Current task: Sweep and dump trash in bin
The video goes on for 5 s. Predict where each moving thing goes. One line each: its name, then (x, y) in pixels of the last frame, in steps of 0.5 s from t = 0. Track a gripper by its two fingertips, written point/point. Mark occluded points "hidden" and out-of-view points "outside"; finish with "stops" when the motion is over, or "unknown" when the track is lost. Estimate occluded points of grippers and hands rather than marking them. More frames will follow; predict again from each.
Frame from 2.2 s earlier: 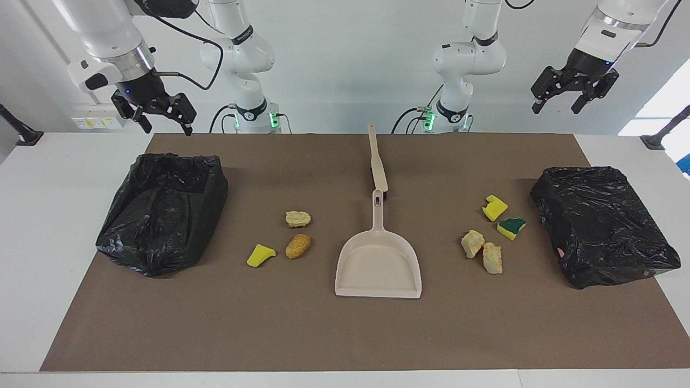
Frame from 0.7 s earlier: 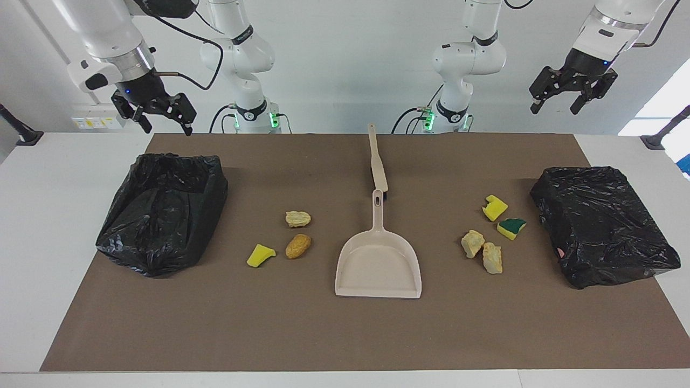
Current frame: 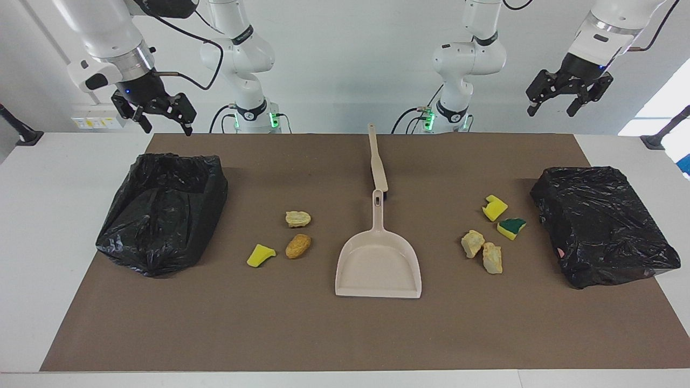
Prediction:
beige hand brush: (377, 165) (377, 165) (377, 165) (377, 165) (377, 165) (377, 165) (376, 165) (399, 164) (432, 166) (487, 177) (522, 194)
robot's left gripper: (533, 114)/(570, 114) (483, 128)/(519, 130) (425, 135)/(457, 138) (385, 140)/(413, 141) (366, 148)/(391, 148) (364, 147)/(388, 148) (372, 148)/(379, 148) (382, 144)/(390, 144) (423, 137)/(431, 136) (476, 151)/(484, 151) (513, 168)/(521, 167)
robot's right gripper: (151, 131)/(188, 133) (151, 131)/(188, 133) (151, 130)/(188, 133) (151, 131)/(188, 133) (151, 131)/(188, 133) (151, 131)/(188, 133) (152, 130)/(189, 133) (192, 155)/(230, 154) (245, 187)/(282, 186) (316, 199)/(350, 200) (358, 206)/(389, 207)

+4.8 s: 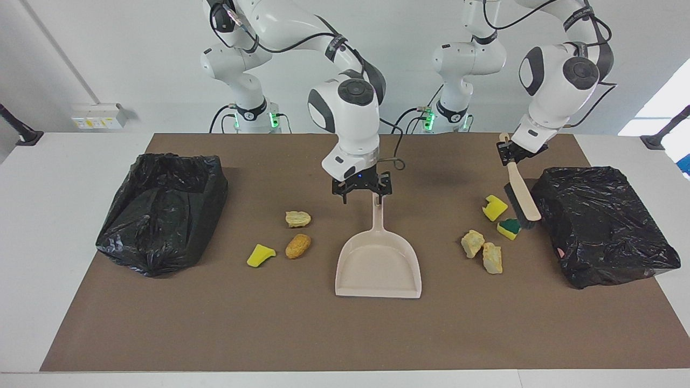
beige dustpan: (378, 259) (378, 259) (378, 258) (377, 255) (377, 250) (377, 230) (375, 221) stops
beige hand brush: (519, 188) (529, 206) (528, 208) (500, 206) (503, 201) (525, 206) (513, 208) (481, 204) (441, 202) (414, 199) (446, 202)
yellow sponge piece: (495, 208) (495, 208) (495, 208) (475, 206) (460, 204) (459, 204) (459, 204) (458, 204) (417, 201) (394, 196) (396, 200)
green and yellow sponge piece: (511, 227) (511, 227) (510, 227) (488, 224) (483, 222) (483, 222) (483, 222) (464, 221) (430, 226) (386, 222) (379, 222)
pale bread chunk: (472, 244) (472, 244) (472, 244) (472, 244) (472, 244) (472, 244) (472, 244) (470, 245) (458, 244) stops
robot's left gripper: (505, 164)/(513, 163) (514, 183)/(522, 182) (513, 186)/(521, 186) (486, 184)/(494, 183) (483, 177)/(491, 175) (510, 183)/(518, 182) (498, 188)/(506, 187) (467, 182)/(474, 181) (428, 180)/(435, 179) (403, 175)/(410, 175) (428, 173)/(435, 172)
robot's right gripper: (346, 202)/(378, 203) (361, 213)/(390, 213) (366, 215)/(381, 215) (367, 211)/(377, 212) (351, 208)/(360, 205) (336, 208)/(341, 200) (331, 208)/(333, 200) stops

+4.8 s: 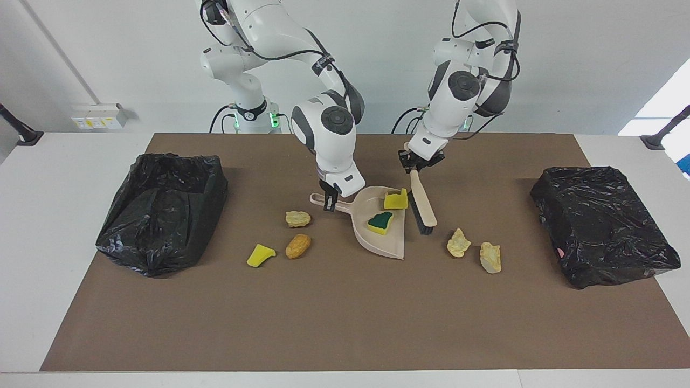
beige dustpan: (375, 220) (375, 220) (376, 219) (376, 219) (376, 219) (376, 219) (375, 218) (373, 217) (356, 212) (308, 200) (247, 195)
beige hand brush: (419, 196) (477, 209) (514, 236) (494, 246) (452, 229) (418, 214) (413, 205) (436, 186) (439, 171) (405, 165) (389, 165)
yellow sponge piece: (396, 199) (396, 200) (396, 200) (397, 199) (397, 199) (394, 198) (389, 197) (386, 197) (372, 190) (326, 175) (272, 171)
green and yellow sponge piece: (379, 222) (379, 222) (380, 221) (381, 221) (381, 221) (371, 217) (365, 216) (362, 215) (346, 210) (297, 198) (237, 193)
pale bread chunk: (458, 244) (458, 244) (458, 244) (453, 241) (420, 232) (390, 222) (381, 218) (378, 217) (363, 212) (316, 200) (257, 195)
oblong bread chunk: (491, 258) (491, 258) (491, 258) (474, 253) (437, 237) (405, 223) (395, 218) (392, 217) (378, 212) (333, 199) (273, 195)
robot's left gripper: (408, 172)/(415, 172) (460, 182)/(468, 181) (509, 209)/(518, 208) (490, 221)/(499, 222) (451, 204)/(459, 205) (410, 188)/(417, 189) (403, 182)/(411, 183) (429, 157)/(437, 157) (428, 145)/(436, 144) (390, 143)/(397, 143) (375, 147)/(382, 146)
robot's right gripper: (330, 212)/(332, 204) (330, 212)/(332, 204) (331, 212)/(333, 204) (332, 212)/(333, 203) (332, 211)/(333, 203) (332, 211)/(333, 203) (331, 212)/(333, 203) (328, 213)/(330, 204) (310, 207)/(312, 198) (257, 200)/(259, 191) (198, 190)/(203, 180)

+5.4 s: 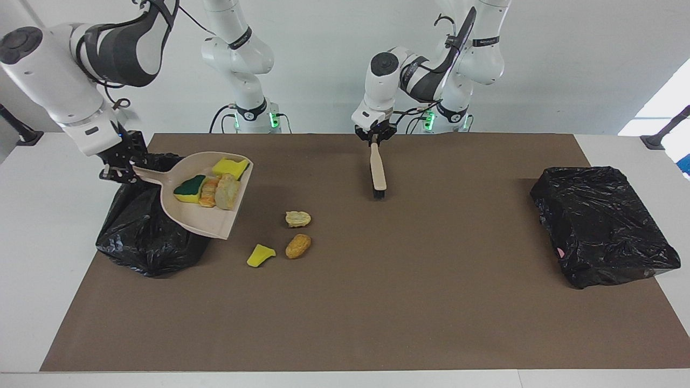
beige dustpan: (199, 192) (161, 186) (130, 179) (123, 179) (123, 181) (119, 179) (115, 174) (111, 170) (121, 173) (121, 166) (141, 168)
yellow sponge piece: (230, 168) (193, 165) (165, 164) (163, 171) (169, 178) (170, 178) (173, 179) (177, 182) (177, 182) (177, 182) hidden
green and yellow sponge piece: (190, 189) (150, 181) (120, 174) (120, 178) (130, 185) (131, 186) (132, 181) (132, 178) (159, 191) (184, 204) hidden
pale bread chunk: (209, 192) (172, 187) (145, 183) (152, 194) (169, 209) stops
oblong bread chunk: (226, 192) (199, 192) (190, 196) (188, 197) (188, 197) (188, 197) (188, 197) (188, 197) (188, 197) (188, 197) hidden
robot's left gripper: (369, 145)/(376, 145) (369, 150)/(375, 149) (364, 153)/(386, 152) (396, 173)/(421, 168) (450, 179)/(477, 176) (497, 179)/(524, 177) (522, 156)/(553, 154) (538, 123)/(573, 123) (541, 125)/(577, 124) (537, 128)/(572, 127) (537, 128)/(572, 127)
robot's right gripper: (143, 184)/(149, 174) (76, 171)/(83, 162) (56, 157)/(62, 148) (57, 154)/(64, 145) (59, 155)/(65, 145) (53, 152)/(59, 142) (58, 140)/(64, 130) (49, 133)/(55, 123) (73, 141)/(78, 132) (63, 128)/(69, 120) (86, 133)/(93, 125)

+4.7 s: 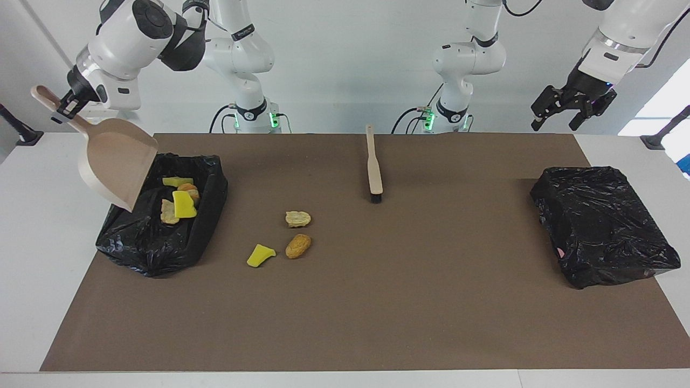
beige dustpan: (113, 157) (159, 175) (204, 193) (242, 214) (280, 238) (324, 261) (363, 273) (382, 275) stops
robot's left gripper: (537, 128)/(572, 127) (537, 128)/(572, 128) (537, 128)/(572, 128) (536, 128)/(572, 128) (536, 128)/(572, 128) (536, 128)/(571, 128) (536, 128)/(571, 128) (536, 128)/(571, 128) (536, 128)/(571, 128) (532, 130)/(568, 130) (497, 156)/(532, 155)
robot's right gripper: (56, 120)/(63, 112) (103, 140)/(111, 133) (156, 156)/(166, 150) (206, 168)/(217, 163) (260, 184)/(271, 183) (312, 208)/(324, 207) (358, 225)/(369, 224) (374, 231)/(387, 230) (371, 226)/(402, 223) (368, 199)/(398, 198) (364, 164)/(391, 164)

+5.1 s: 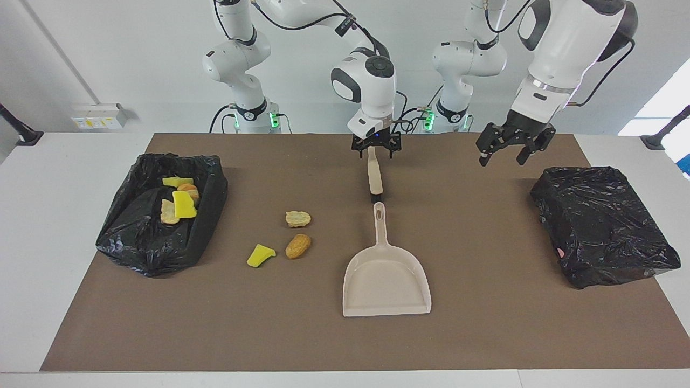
beige dustpan: (385, 276) (385, 276) (385, 276) (385, 276) (385, 276) (388, 277) (395, 282) (394, 272) (405, 243) (402, 219) (391, 220)
beige hand brush: (374, 168) (374, 168) (374, 168) (367, 168) (358, 168) (328, 169) (292, 178) (241, 206) (239, 224) (254, 231) (286, 228)
yellow sponge wedge: (260, 255) (260, 255) (260, 255) (260, 255) (260, 255) (260, 255) (260, 255) (260, 255) (260, 256) (269, 257) (302, 252)
brown potato-like nugget: (298, 246) (298, 246) (298, 246) (298, 246) (298, 246) (298, 246) (298, 246) (298, 246) (298, 246) (302, 246) (322, 247)
robot's left gripper: (484, 164)/(519, 163) (428, 189)/(461, 188) (386, 221)/(417, 219) (369, 223)/(398, 221) (364, 227)/(392, 225) (380, 232)/(390, 231) (396, 232)/(406, 234) (408, 223)/(419, 227) (440, 199)/(448, 207) (441, 191)/(446, 199) (428, 193)/(434, 200)
robot's right gripper: (363, 157)/(389, 157) (355, 142)/(380, 143) (358, 142)/(379, 142) (366, 144)/(373, 144) (358, 143)/(365, 144) (329, 137)/(337, 138) (295, 144)/(304, 145) (242, 171)/(251, 171) (235, 193)/(243, 193) (246, 200)/(255, 199) (280, 197)/(289, 196)

